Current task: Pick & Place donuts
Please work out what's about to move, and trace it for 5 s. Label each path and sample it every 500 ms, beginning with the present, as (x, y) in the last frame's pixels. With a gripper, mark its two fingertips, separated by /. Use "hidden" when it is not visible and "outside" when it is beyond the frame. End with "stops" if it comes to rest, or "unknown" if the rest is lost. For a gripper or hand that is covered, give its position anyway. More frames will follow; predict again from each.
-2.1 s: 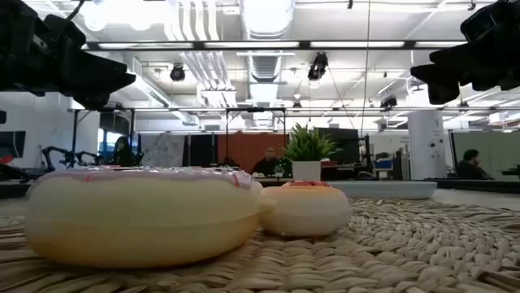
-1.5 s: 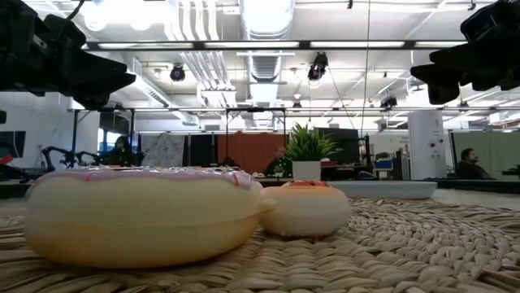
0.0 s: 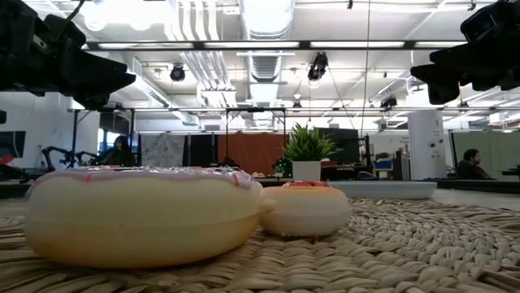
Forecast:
robot's right gripper: (431, 59)/(414, 71) (419, 68)/(407, 70) (429, 46)/(412, 56) (398, 66)/(398, 87) (390, 36)/(387, 58) (481, 99)/(487, 120) outside outside outside outside (421, 133)/(421, 134)

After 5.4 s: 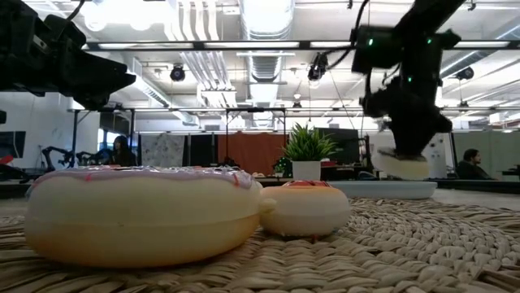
purple frosted donut: (145, 217) (145, 217) (145, 217) (145, 217) (145, 217) (145, 217) (145, 217) (145, 217) (145, 217) (170, 199) (278, 133)
chocolate frosted donut: (401, 164) (403, 171) (405, 178) (406, 184) stops
robot's left gripper: (132, 87)/(126, 81) (132, 87)/(126, 81) (132, 87)/(126, 81) (132, 87)/(126, 81) (130, 88)/(130, 71) (136, 93)/(137, 79) (134, 71)/(131, 55) (126, 93)/(124, 76) stops
robot's right gripper: (403, 171)/(404, 171) (405, 180)/(411, 180) (410, 157)/(417, 157) (371, 105)/(372, 111) (362, 83)/(362, 103) (337, 108)/(332, 123) (311, 101)/(300, 117) (227, 113)/(218, 136) (156, 155)/(157, 172) (162, 191)/(162, 194) (277, 94)/(277, 94)

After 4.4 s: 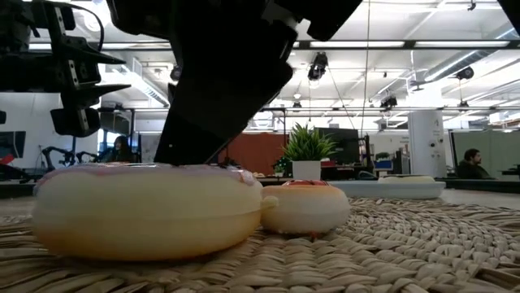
purple frosted donut: (149, 212) (256, 146) (327, 118) (342, 145) (358, 172) (362, 177) stops
robot's left gripper: (125, 94)/(124, 78) (126, 94)/(124, 78) (127, 95)/(126, 79) (128, 94)/(127, 78) (129, 95)/(129, 79) (98, 94)/(99, 83) (9, 119)/(3, 113) outside outside outside outside
robot's right gripper: (158, 192)/(159, 196) (241, 85)/(241, 86) (339, 132)/(340, 132) (356, 174)/(357, 173) (353, 155)/(357, 153) (334, 124)/(333, 123) (333, 122)/(333, 122) (321, 117)/(322, 117) (321, 117)/(321, 116) (320, 117)/(321, 116) (319, 88)/(321, 92)

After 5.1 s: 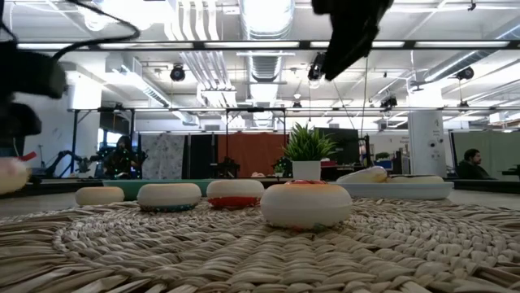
pink frosted donut: (3, 176) (174, 93) (245, 88) (272, 74) (284, 93) (366, 132) (378, 159) (393, 166) (400, 169) stops
robot's left gripper: outside (180, 99)/(180, 99) (245, 94)/(245, 94) (272, 79)/(272, 79) (271, 82)/(273, 79) (242, 109)/(245, 105) (242, 109)/(245, 104) (239, 111)/(243, 105) (198, 125)/(199, 125) (79, 140)/(60, 136) (97, 169)/(81, 177)
robot's right gripper: (324, 74)/(327, 80) (288, 40)/(302, 68) (270, 50)/(286, 79) (274, 59)/(292, 87) (291, 82)/(296, 89) (370, 120)/(372, 121) (376, 152)/(378, 153) (396, 160)/(407, 165) (406, 135)/(419, 136) (371, 111)/(380, 114) (354, 124)/(360, 125)

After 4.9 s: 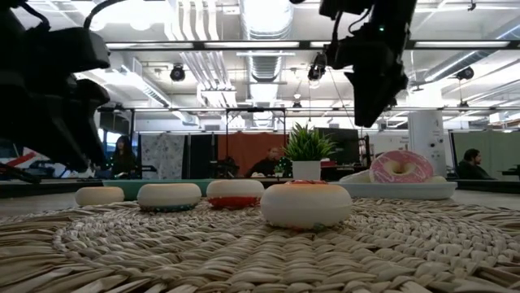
small yellow donut: (100, 197) (106, 196) (112, 196) (108, 168) (154, 86) (193, 56) (206, 68) (209, 69) (203, 128) (194, 165) (197, 177)
robot's left gripper: (101, 160)/(87, 167) (98, 192)/(83, 203) (108, 192)/(104, 196) (98, 182)/(98, 182) (140, 41)/(140, 41) (184, 55)/(184, 55) (198, 64)/(198, 64) (201, 65)/(201, 64) (167, 88)/(170, 76) (149, 62)/(152, 48) (146, 42)/(149, 29)
robot's right gripper: (358, 126)/(365, 127) (351, 122)/(358, 123) (351, 122)/(359, 123) (337, 116)/(345, 120) (254, 43)/(252, 53) (223, 51)/(221, 59) (212, 52)/(210, 59) (211, 61)/(211, 63) (212, 113)/(213, 113) (186, 148)/(187, 148) (192, 164)/(201, 167)

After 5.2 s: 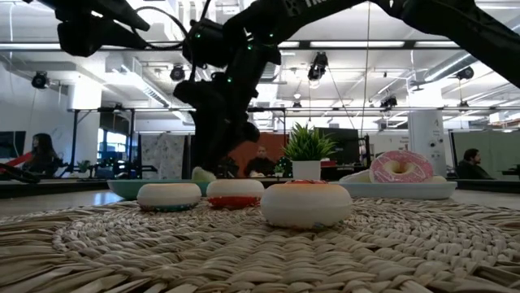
small yellow donut: (202, 179) hidden hidden (194, 160) hidden hidden hidden hidden hidden (196, 7) (166, 81)
robot's left gripper: (145, 41)/(147, 28) (132, 53)/(135, 41) (107, 73)/(110, 61) (106, 79)/(110, 68) (118, 58)/(125, 44) outside outside outside outside outside (162, 72)/(162, 72)
robot's right gripper: (196, 164)/(207, 168) (203, 165)/(212, 166) (190, 184)/(200, 185) (194, 176)/(195, 176) (191, 45)/(191, 45) outside outside outside outside outside outside

